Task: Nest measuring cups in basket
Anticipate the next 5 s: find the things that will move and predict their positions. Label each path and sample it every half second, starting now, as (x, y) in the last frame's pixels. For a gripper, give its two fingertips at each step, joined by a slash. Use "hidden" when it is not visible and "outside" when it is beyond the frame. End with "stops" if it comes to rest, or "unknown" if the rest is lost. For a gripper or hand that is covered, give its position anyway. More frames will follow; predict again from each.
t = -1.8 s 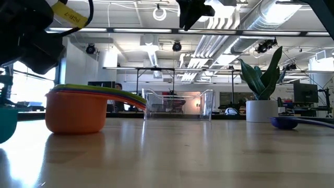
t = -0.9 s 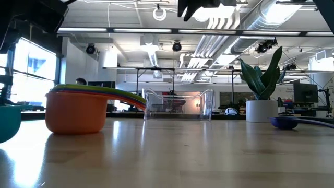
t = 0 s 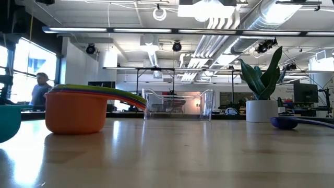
teal measuring cup: (7, 122) (7, 122) (7, 122) (7, 122) (7, 123) (7, 125) (14, 117) (47, 68) (81, 33) (111, 54) (121, 63)
robot's left gripper: (6, 31)/(1, 20) (3, 36)/outside (8, 38)/(3, 29) (8, 38)/(3, 29) (7, 39)/(3, 30) (7, 40)/(2, 32) (6, 42)/(1, 34) (4, 42)/outside (2, 42)/(1, 35) (9, 43)/(15, 37) (20, 46)/(28, 41)
robot's right gripper: outside outside (52, 9)/(77, 28) (11, 59)/(43, 79) outside/(29, 116) (5, 115)/(34, 131) (17, 128)/(20, 130) (39, 63)/(39, 63) (95, 51)/(95, 51) (106, 59)/(106, 59) (116, 57)/(116, 57)

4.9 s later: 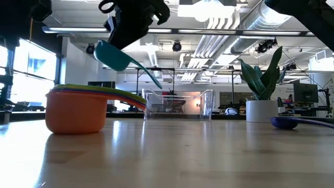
teal measuring cup: (119, 59) (128, 79) (138, 99) (143, 108) (146, 113) (149, 118) stops
robot's left gripper: (18, 45)/(26, 39) (20, 49)/(28, 44) (21, 48)/(28, 42) (17, 48)/(23, 42) (8, 47)/(14, 41) (6, 47)/(9, 40) (50, 55)/(50, 51) (96, 47)/(92, 46) (127, 52)/(123, 53) (137, 80)/(132, 82) (140, 93)/(134, 96)
robot's right gripper: (108, 55)/(108, 55) (129, 74)/(129, 74) (129, 94)/(129, 94) (133, 108)/(133, 108) (135, 113)/(134, 113) (137, 108)/(135, 107) (139, 70)/(139, 70) (142, 32)/(145, 34) (157, 14)/(161, 16) (165, 5)/(169, 7) (168, 7)/(172, 9)

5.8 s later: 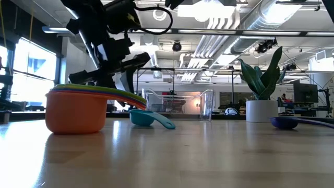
teal measuring cup: (148, 118) (148, 118) (151, 118) (148, 116) (146, 108) (119, 74) (86, 45) (92, 73) (93, 79) (93, 83) (93, 89)
robot's left gripper: (134, 101)/(126, 105) (132, 103)/(124, 107) (137, 111)/(130, 115) (135, 116)/(133, 117) (134, 115)/(133, 115) (105, 78)/(105, 78) (63, 48)/(62, 47) (66, 81)/(65, 81) (66, 86)/(65, 86) (69, 88)/(60, 88) (68, 90)/(57, 90)

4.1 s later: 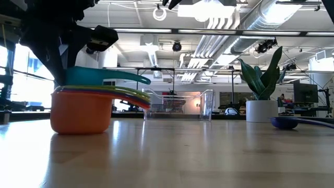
teal measuring cup: (93, 79) (93, 85) (93, 90) (93, 92) (93, 92) (93, 92) (92, 93) stops
robot's left gripper: (68, 86)/(66, 86) (67, 89)/(57, 90) (71, 87)/(61, 87) (61, 47)/(51, 45) outside outside outside outside outside (56, 8)/(49, 3) (67, 15)/(62, 11)
robot's right gripper: (164, 6)/(169, 9) (164, 6)/(169, 9) (165, 5)/(170, 9) (159, 10)/(165, 14) (139, 44)/(147, 47) (139, 82)/(147, 84) (141, 97)/(149, 98) (142, 96)/(150, 97) (183, 66)/(189, 66) (179, 64)/(183, 63) (225, 76)/(228, 74)

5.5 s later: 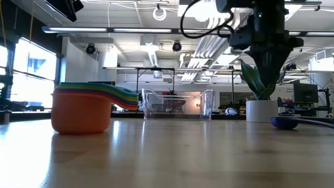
purple measuring cup: (293, 123) (293, 123) (293, 123) (293, 123) (295, 123) (297, 123) (281, 109) (231, 69) (190, 39) (184, 35) (187, 37)
robot's left gripper: (75, 20)/(71, 16) (82, 25)/(79, 21) (85, 27)/(82, 24) (85, 27)/(82, 24) (84, 27)/(82, 24) (85, 27)/(82, 24) (84, 27)/(82, 23) (71, 21)/(68, 16) (41, 39)/(36, 33) (35, 72)/(30, 67) (29, 113)/(24, 111)
robot's right gripper: (265, 84)/(269, 83) (274, 107)/(278, 106) (279, 109)/(281, 108) (286, 110)/(286, 109) (281, 114)/(282, 112) (287, 124)/(288, 121) (278, 116)/(278, 116) (219, 60)/(219, 60) (178, 30)/(178, 30) (176, 30)/(176, 30) (179, 31)/(179, 31)

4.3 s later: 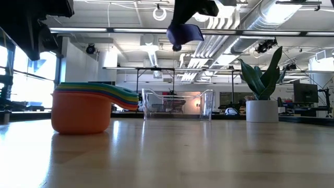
teal measuring cup: (89, 93) (90, 93) (92, 93) (103, 94) (124, 94) (136, 95) stops
nested measuring cups with orange outer cup: (87, 108) (88, 108) (90, 108) (101, 108) (122, 108) (135, 108) stops
purple measuring cup: (183, 34) (186, 36) (189, 38) (191, 40) (192, 41) (193, 42) (188, 43) (160, 43) (145, 51) (150, 72) (149, 82)
robot's left gripper: (37, 58)/(31, 53) (28, 101)/(23, 98) (43, 118)/(40, 117) (65, 114)/(63, 111) (87, 106)/(87, 102) (105, 99)/(106, 95) (86, 104)/(85, 100) (73, 69)/(71, 64) (67, 61)/(65, 56) (69, 64)/(67, 59) (69, 64)/(67, 59)
robot's right gripper: (175, 27)/(175, 27) (178, 31)/(178, 31) (180, 32)/(180, 32) (182, 34)/(182, 34) (183, 37)/(183, 37) (183, 37)/(183, 37) (184, 35)/(184, 35) (147, 11)/(147, 11) (135, 47)/(135, 47) (139, 66)/(139, 66) (137, 67)/(140, 70)

